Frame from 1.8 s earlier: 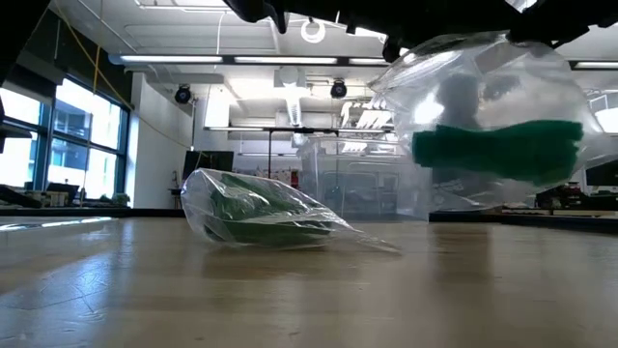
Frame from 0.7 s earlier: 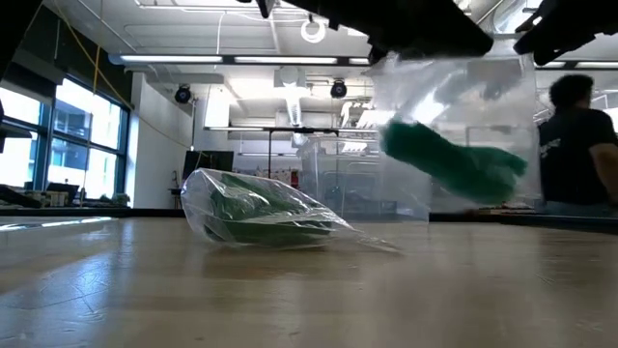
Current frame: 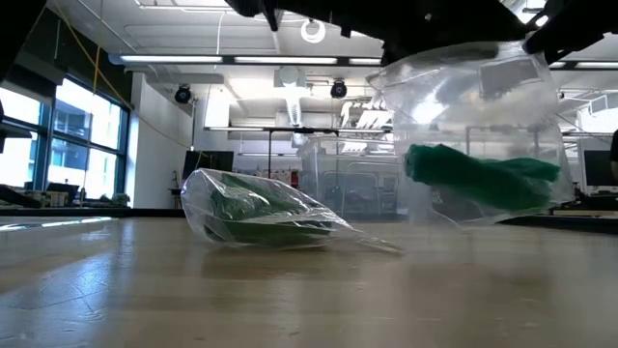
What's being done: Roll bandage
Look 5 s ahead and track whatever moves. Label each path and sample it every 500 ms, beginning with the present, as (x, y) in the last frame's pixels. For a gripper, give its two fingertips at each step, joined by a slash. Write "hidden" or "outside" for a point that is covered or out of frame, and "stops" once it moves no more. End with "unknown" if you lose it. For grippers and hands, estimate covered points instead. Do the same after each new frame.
bagged teal bandage: (475, 145) (483, 148) (415, 145) (413, 151) (410, 157) (412, 163) (427, 163) (443, 164) (447, 167) (405, 183) (363, 198)
bagged dark green bandage: (267, 213) (267, 213) (267, 213) (261, 212) (254, 212) (250, 212) (253, 212) (256, 212) stops
robot's left gripper: (494, 48)/(519, 32) (503, 55)/(513, 50) (460, 56)/(464, 54) (439, 75)/(442, 73) (440, 72)/(444, 69) (429, 73)/(432, 70) (397, 101)/(400, 98) (382, 62)/(393, 47) (432, 86)/(438, 82) (364, 39)/(364, 39) (332, 115)/(335, 114)
robot's right gripper: (529, 46)/(529, 46) (529, 47)/(529, 47) (536, 52)/(536, 52) (526, 50)/(516, 54) (463, 69)/(449, 73) (474, 71)/(474, 71) (495, 78)/(495, 78) (495, 67)/(495, 67) (494, 66)/(494, 66) (493, 8)/(490, 13) outside/(501, 7)

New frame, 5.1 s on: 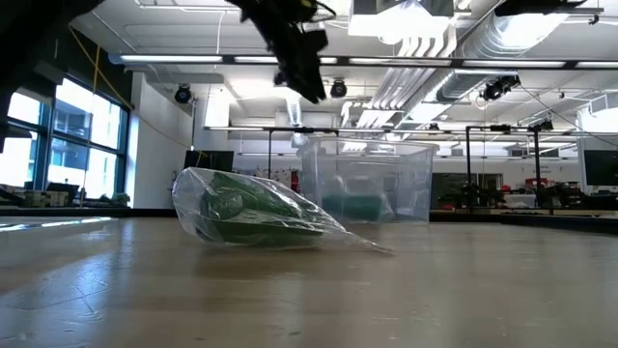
bagged dark green bandage: (258, 212) (258, 212) (250, 216) (244, 214) (277, 164) (337, 80) (366, 124) (374, 175) (380, 190) stops
clear plastic lid: (29, 238) (29, 238) (29, 238) (29, 238) (29, 238) (29, 238) (29, 238) (29, 238) (66, 237) (249, 236) (338, 234)
robot's left gripper: (321, 104)/(326, 102) (273, 115)/(283, 110) (206, 214)/(220, 212) (202, 215)/(215, 214) (199, 205)/(210, 203) (198, 51)/(207, 41) (189, 42)/(197, 31) (78, 30)/(87, 7) outside (225, 183)/(231, 182) (222, 194)/(224, 194)
robot's right gripper: outside/(497, 10) (470, 85)/(428, 98) (378, 251)/(340, 236) (339, 224)/(316, 200) (296, 216)/(292, 211) (354, 46)/(354, 46) (379, 104)/(379, 104) (383, 126)/(383, 126) (397, 35)/(395, 42) (454, 50)/(428, 66) (360, 177)/(335, 167)

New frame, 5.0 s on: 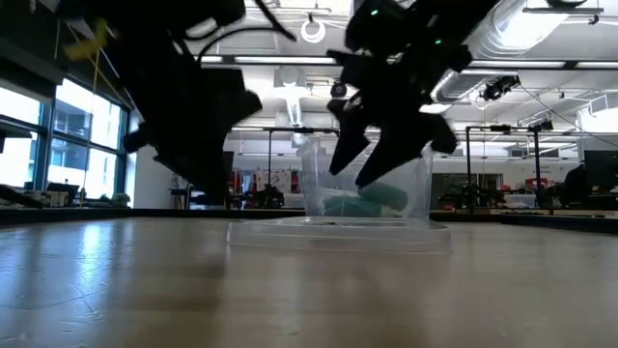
clear plastic lid: (338, 234) (338, 233) (338, 232) (333, 230) (316, 230) (282, 236) (291, 235) (300, 235) (310, 235) (322, 237) (325, 240)
robot's left gripper: (222, 194)/(224, 194) (255, 233)/(255, 233) (247, 238)/(247, 238) (212, 223)/(212, 223) (197, 227)/(197, 227) (251, 202)/(251, 202) (267, 230)/(267, 230) (273, 218)/(273, 218) (272, 192)/(272, 192) (250, 233)/(250, 233) (234, 181)/(234, 181)
robot's right gripper: (360, 177)/(335, 167) (327, 235)/(304, 214) (297, 235)/(282, 211) (284, 216)/(277, 200) (281, 223)/(274, 207) (273, 228)/(269, 211) (278, 232)/(273, 215) (275, 226)/(269, 210) (278, 221)/(273, 207) (289, 239)/(261, 212) (291, 244)/(261, 214)

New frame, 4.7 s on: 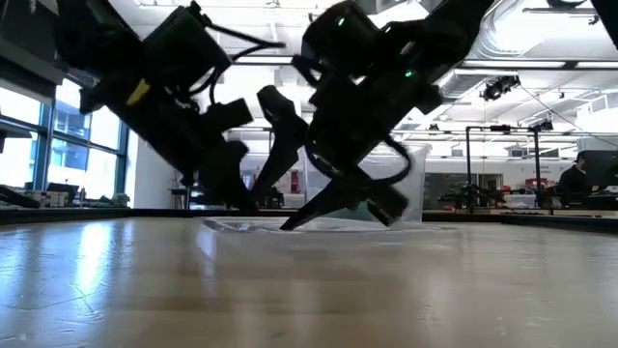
clear plastic lid: (327, 238) (324, 241) (317, 243) (304, 243) (291, 242) (289, 242) (301, 242) (314, 218) (329, 156) (345, 95) (359, 102)
robot's left gripper: (256, 212)/(256, 212) (228, 189)/(228, 189) (256, 250)/(256, 250) (256, 225)/(256, 225) (219, 216)/(219, 216) (244, 229)/(244, 229) (249, 223)/(249, 223) (250, 222)/(250, 222) (234, 237)/(234, 237) (245, 147)/(245, 147) (246, 42)/(246, 42)
robot's right gripper: (294, 256)/(262, 227) (300, 247)/(268, 218) (272, 265)/(243, 233) (251, 234)/(244, 210) (249, 226)/(245, 205) (248, 233)/(243, 213) (296, 234)/(280, 216) (309, 237)/(293, 228) (326, 230)/(316, 229) (345, 160)/(343, 160) (370, 51)/(370, 51)

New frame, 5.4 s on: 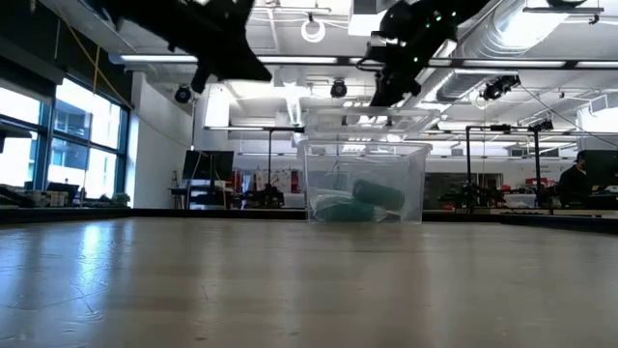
clear plastic lid: (371, 122) (364, 141) (362, 143) (360, 143) (360, 143) (359, 145) (361, 145) (363, 146) (364, 146) stops
robot's left gripper: (272, 73)/(272, 73) (282, 112)/(282, 112) (285, 110)/(285, 110) (287, 111)/(287, 111) (288, 113)/(288, 113) (290, 110)/(290, 110) (301, 82)/(301, 82) (327, 136)/(327, 136) (328, 131)/(328, 131) (323, 84)/(323, 84) (240, 32)/(240, 32)
robot's right gripper: (367, 109)/(366, 109) (354, 136)/(354, 135) (359, 127)/(359, 127) (354, 138)/(353, 137) (353, 139)/(353, 139) (351, 137)/(350, 136) (366, 105)/(365, 105) (354, 121)/(352, 122) (356, 139)/(356, 139) (347, 152)/(347, 152) (414, 46)/(414, 46)

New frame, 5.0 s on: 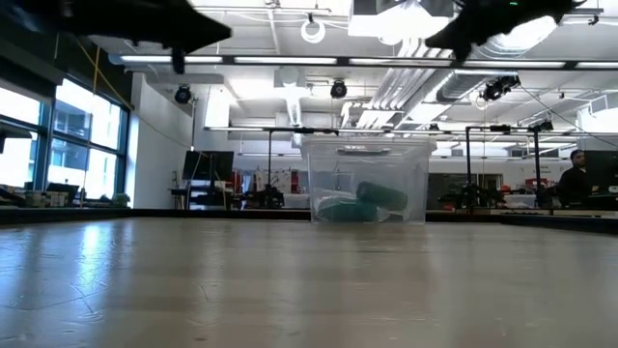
robot's left gripper: (240, 32)/(240, 32) (195, 40)/(195, 40) (190, 71)/(190, 71) (190, 93)/(190, 93) (163, 70)/(163, 70) (146, 67)/(146, 67) (136, 76)/(136, 76) (134, 70)/(134, 70) stops
robot's right gripper: (414, 46)/(414, 46) (484, 31)/(484, 31) (471, 91)/(471, 91) (475, 96)/(475, 96) (475, 96)/(475, 96) (491, 75)/(491, 75) (491, 76)/(491, 76) (518, 59)/(518, 59) (513, 63)/(513, 63) stops

